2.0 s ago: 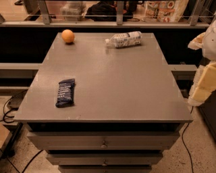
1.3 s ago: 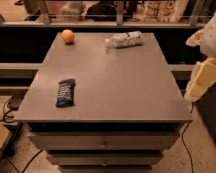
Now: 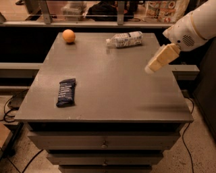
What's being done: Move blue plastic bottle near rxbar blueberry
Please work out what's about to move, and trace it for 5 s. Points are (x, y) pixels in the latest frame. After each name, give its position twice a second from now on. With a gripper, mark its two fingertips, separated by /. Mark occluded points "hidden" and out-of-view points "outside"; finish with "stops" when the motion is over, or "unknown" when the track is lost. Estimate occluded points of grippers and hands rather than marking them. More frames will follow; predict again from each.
robot gripper: (148, 71)/(152, 63) (141, 66)/(146, 58) (135, 60)/(139, 53) (127, 56)/(132, 49) (119, 54)/(124, 47) (118, 50)/(123, 44) (117, 45)/(123, 39) (120, 40)/(124, 35) (121, 40)/(125, 35) (121, 41)/(125, 36) (121, 42)/(126, 37)

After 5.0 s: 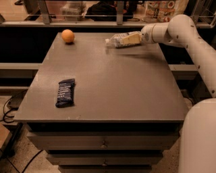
clear plastic water bottle: (124, 40) (124, 40) (124, 40) (121, 39) (112, 36) stops
robot gripper: (121, 42)/(126, 37) (123, 43)/(127, 38) (123, 45)/(127, 39) (125, 43)/(129, 39) (132, 39)/(132, 38) (130, 38)/(129, 36) (125, 36)/(125, 34) (123, 34)/(124, 32) (120, 37)/(123, 32) (117, 40)/(122, 32) (116, 42)/(121, 33)

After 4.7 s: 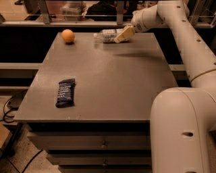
clear plastic water bottle: (112, 36) (112, 36) (112, 36) (112, 36) (112, 36) (112, 36) (112, 36) (111, 36) (110, 36) (108, 37) (106, 37)
robot gripper: (116, 41)/(121, 32) (116, 42)/(121, 33) (116, 44)/(120, 34) (115, 45)/(120, 35) (114, 46)/(119, 36) (114, 46)/(119, 36) (114, 47)/(118, 36) (114, 45)/(118, 36) (116, 42)/(119, 36) (117, 39)/(119, 35) (118, 36)/(119, 34)

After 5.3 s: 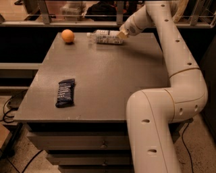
robot gripper: (118, 36)/(119, 34) (118, 36)/(119, 34) (117, 36)/(118, 34) (113, 43)/(117, 34) (113, 45)/(117, 34) (112, 46)/(117, 36) (110, 48)/(116, 38) (110, 47)/(115, 38) (110, 47)/(115, 38) (111, 45)/(115, 37) (111, 44)/(115, 36)

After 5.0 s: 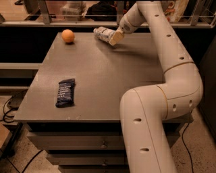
clear plastic water bottle: (108, 35) (109, 35) (111, 32) (114, 26) (114, 25) (113, 27) (111, 30) (101, 43) (91, 55) (83, 66) (83, 70)
robot gripper: (111, 44)/(115, 36) (112, 43)/(116, 36) (114, 38)/(117, 31) (116, 31)/(119, 24) (117, 29)/(120, 22) (116, 32)/(120, 24) (116, 34)/(119, 26) (108, 47)/(112, 39) (101, 60)/(105, 51) (94, 72)/(98, 62) (94, 79)/(99, 68)

